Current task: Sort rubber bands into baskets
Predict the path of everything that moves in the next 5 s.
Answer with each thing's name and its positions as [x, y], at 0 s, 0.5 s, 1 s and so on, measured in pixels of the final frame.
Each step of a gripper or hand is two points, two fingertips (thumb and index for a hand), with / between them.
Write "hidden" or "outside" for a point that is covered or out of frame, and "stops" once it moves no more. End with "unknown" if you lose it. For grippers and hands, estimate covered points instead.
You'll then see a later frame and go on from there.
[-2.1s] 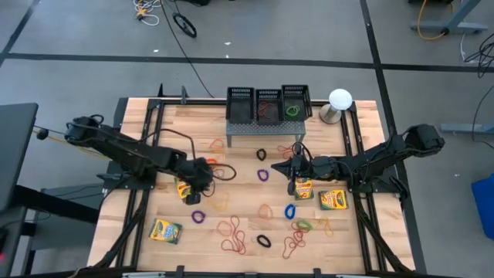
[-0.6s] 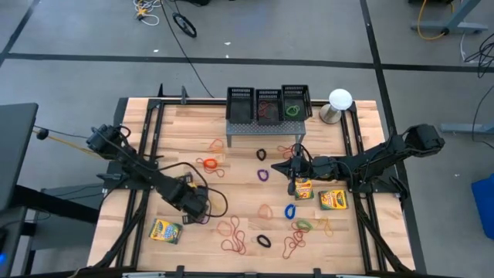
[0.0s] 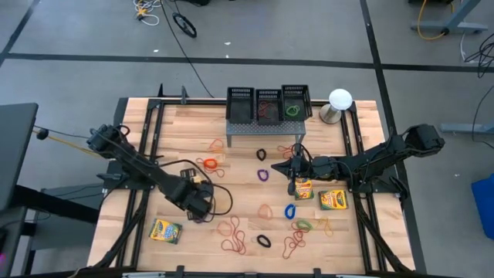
yellow and green crayon box: [194, 186] [204, 188] [212, 188] [228, 186] [244, 185] [244, 184] [243, 183] [244, 181] [246, 179] [248, 176] [251, 188]
robot's left gripper: [200, 193]/[200, 193] [206, 195]/[206, 195] [207, 188]/[207, 188] [226, 182]/[226, 182] [241, 184]/[241, 184] [245, 183]/[245, 183] [247, 180]/[247, 180] [250, 175]/[250, 175] [251, 173]/[251, 173] [250, 176]/[250, 177] [249, 187]/[249, 187]
robot's right gripper: [271, 167]/[271, 166] [271, 167]/[271, 166] [271, 167]/[271, 166] [271, 167]/[271, 166] [271, 167]/[271, 167] [271, 167]/[271, 166] [270, 171]/[270, 171] [268, 178]/[268, 178] [259, 185]/[261, 177] [255, 180]/[259, 169] [255, 190]/[254, 179]

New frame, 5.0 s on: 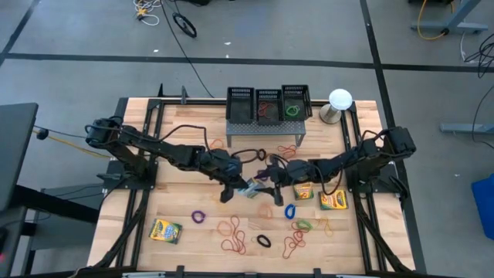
yellow and green crayon box: [251, 188] [253, 192] [254, 190] [254, 194] [256, 200] [260, 207] [261, 208] [261, 204] [259, 201] [256, 193] [253, 189]
robot's left gripper: [249, 187]/[249, 187] [249, 189]/[248, 190] [247, 187]/[247, 191] [236, 183]/[230, 193] [247, 186]/[240, 189] [253, 196]/[247, 194] [257, 200]/[251, 196] [255, 204]/[250, 200] [255, 201]/[252, 199] [251, 193]/[249, 192] [248, 186]/[245, 186]
robot's right gripper: [255, 190]/[254, 179] [256, 193]/[254, 185] [255, 190]/[254, 185] [256, 195]/[254, 190] [260, 198]/[257, 194] [262, 200]/[259, 197] [262, 203]/[259, 200] [260, 198]/[257, 195] [260, 198]/[257, 195] [258, 194]/[253, 187] [258, 179]/[255, 167]

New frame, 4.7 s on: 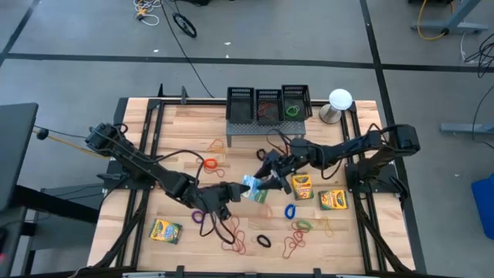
yellow and green crayon box: [255, 189] [252, 188] [242, 181] [235, 176] [222, 172] [217, 170] hidden hidden hidden hidden hidden
robot's left gripper: [250, 186]/[247, 186] [247, 186]/[244, 186] [239, 173]/[236, 176] [229, 167]/[228, 172] [217, 170]/[216, 175] [218, 169]/[217, 177] [220, 162]/[218, 176] [219, 160]/[216, 175] [223, 166]/[219, 180] [221, 169]/[219, 178] [222, 171]/[220, 178]
robot's right gripper: [258, 189]/[253, 180] [266, 178]/[263, 164] [280, 172]/[280, 171] [278, 174]/[278, 173] [275, 176]/[275, 176] stops

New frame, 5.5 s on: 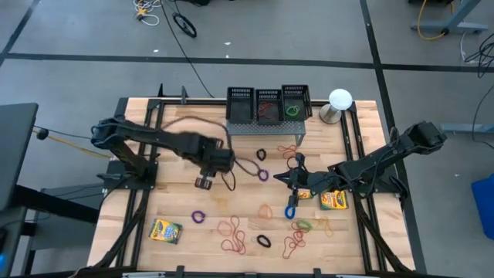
hand on the left: outside outside outside outside [217, 275]/[212, 266] [218, 274]/[213, 265] [218, 271]/[211, 261] [217, 267]/[208, 257] outside outside outside
robot's left gripper: [217, 163]/[216, 168] [221, 102]/[221, 107] [233, 86]/[233, 91] [237, 90]/[236, 95] [239, 91]/[239, 96] [240, 92]/[240, 97] [239, 87]/[239, 96] [237, 77]/[237, 89] [234, 96]/[235, 104] [235, 136]/[235, 138] [228, 154]/[228, 156]

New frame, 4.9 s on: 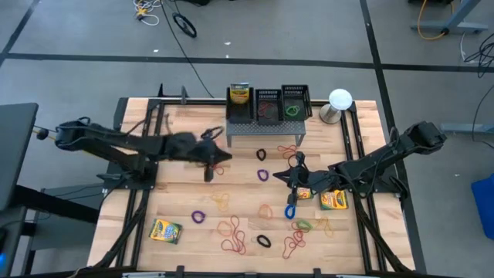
blue hair tie: [290, 212] [290, 212] [290, 212] [290, 212] [290, 212] hidden hidden hidden hidden [257, 196] [257, 196]
robot's left gripper: [232, 155]/[232, 157] [226, 149]/[226, 151] [224, 153]/[224, 154] [222, 155]/[222, 156] [222, 156]/[222, 156] [221, 149]/[221, 150] stops
robot's right gripper: [273, 175]/[273, 175] [268, 162]/[268, 161] [266, 171]/[266, 170] [264, 180]/[265, 180] [268, 204]/[270, 195] [279, 212]/[279, 203] [289, 210]/[287, 201] [287, 212]/[286, 207] [278, 199]/[278, 199] [271, 144]/[272, 143] [257, 193]/[257, 190]

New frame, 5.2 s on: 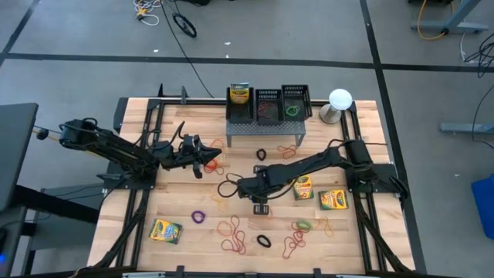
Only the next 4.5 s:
blue hair tie: [257, 196] [256, 196] [264, 173] [278, 134] [293, 95] [292, 100] stops
robot's right gripper: [256, 196]/[256, 189] [256, 196]/[256, 191] [254, 193]/[254, 192] [271, 148]/[272, 147] [299, 91]/[300, 90] [297, 93]/[301, 89] [291, 104]/[294, 99] [272, 155]/[273, 155] [278, 189]/[278, 189] [275, 195]/[275, 194]

